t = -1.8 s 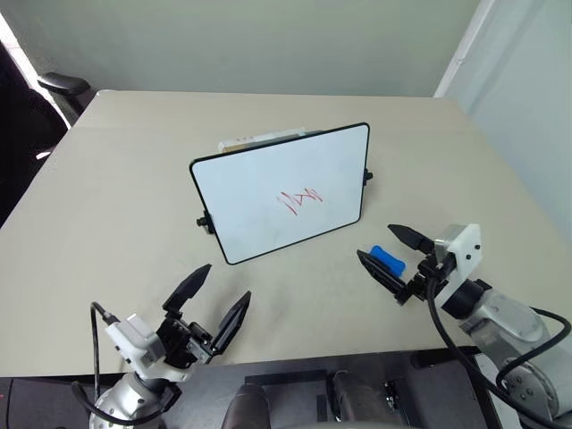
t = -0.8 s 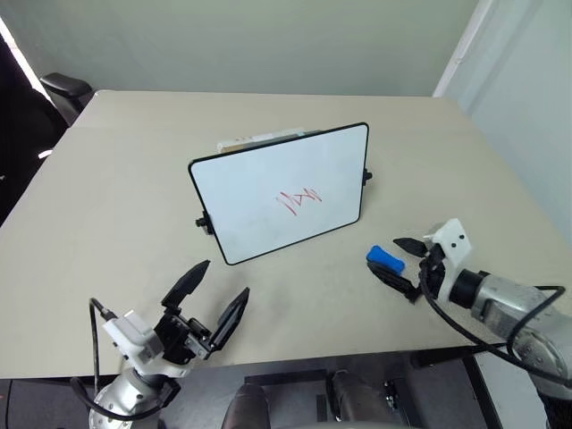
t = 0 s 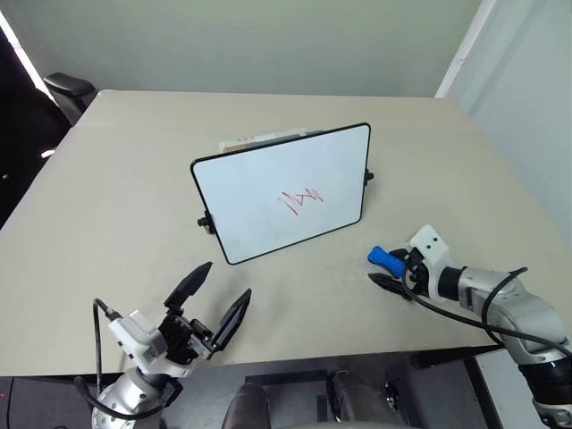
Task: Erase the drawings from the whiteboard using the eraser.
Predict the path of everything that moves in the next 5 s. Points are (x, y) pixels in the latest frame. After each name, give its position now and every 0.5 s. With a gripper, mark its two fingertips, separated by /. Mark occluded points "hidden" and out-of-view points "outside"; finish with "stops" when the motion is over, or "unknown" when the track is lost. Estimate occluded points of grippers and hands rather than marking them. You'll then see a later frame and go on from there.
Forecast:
blue bone-shaped eraser: (387, 262) (382, 261) (345, 219) (323, 193) (325, 204) (327, 216) (328, 208) (329, 200) (322, 198) (312, 201) (315, 188)
black-framed whiteboard: (284, 192) (284, 192) (284, 192) (284, 191) (282, 190) (281, 189) (281, 189) (281, 189) (281, 188) (282, 184) (283, 180)
left gripper: (212, 262)/(251, 289) (212, 262)/(251, 288) (211, 262)/(249, 288) (208, 261)/(246, 287) stops
right gripper: (367, 274)/(388, 253) (374, 262)/(382, 254) (337, 220)/(346, 212) (316, 195)/(324, 187) (318, 205)/(326, 197) (321, 217)/(328, 209) (322, 209)/(329, 201) (322, 201)/(330, 193) (316, 200)/(324, 192) (307, 202)/(315, 194) (311, 189)/(319, 181)

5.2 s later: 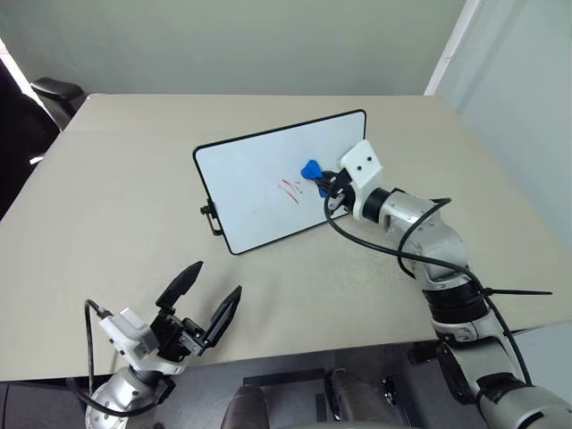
blue bone-shaped eraser: (318, 178) (294, 201) (288, 203) (309, 197) (318, 193) (291, 198) (283, 195) (286, 178) (304, 204) (317, 215) (309, 170)
left gripper: (203, 261)/(241, 285) (202, 261)/(240, 285) (202, 261)/(240, 285) (203, 264)/(241, 289) (206, 264)/(244, 290) (209, 264)/(247, 290) (209, 263)/(247, 290) (212, 265)/(250, 291) (212, 265)/(250, 292) (213, 265)/(251, 293) (216, 266)/(255, 294)
right gripper: (314, 181)/(322, 172) (290, 203)/(298, 194) (283, 205)/(291, 196) (305, 198)/(313, 189) (314, 195)/(322, 187) (285, 200)/(294, 191) (278, 197)/(286, 188) (281, 180)/(290, 170) (299, 205)/(307, 197) (314, 216)/(320, 208) (305, 172)/(313, 163)

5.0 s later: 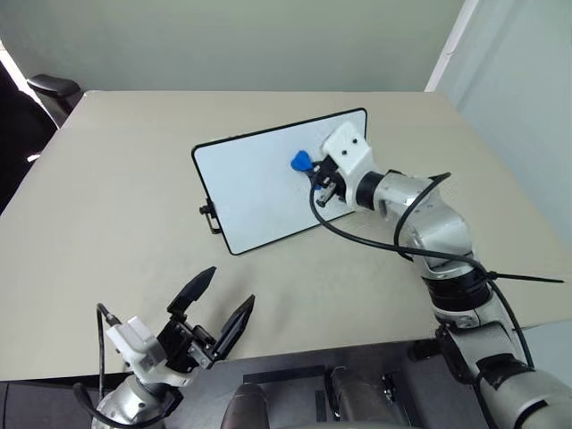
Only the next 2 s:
blue bone-shaped eraser: (309, 170) (316, 200) (316, 202) (356, 192) (372, 235)
black-framed whiteboard: (285, 180) (287, 181) (286, 178) (293, 186) (294, 189)
right gripper: (305, 172)/(313, 163) (312, 202)/(320, 193) (312, 203)/(320, 195) (351, 194)/(361, 186) (370, 236)/(378, 230)

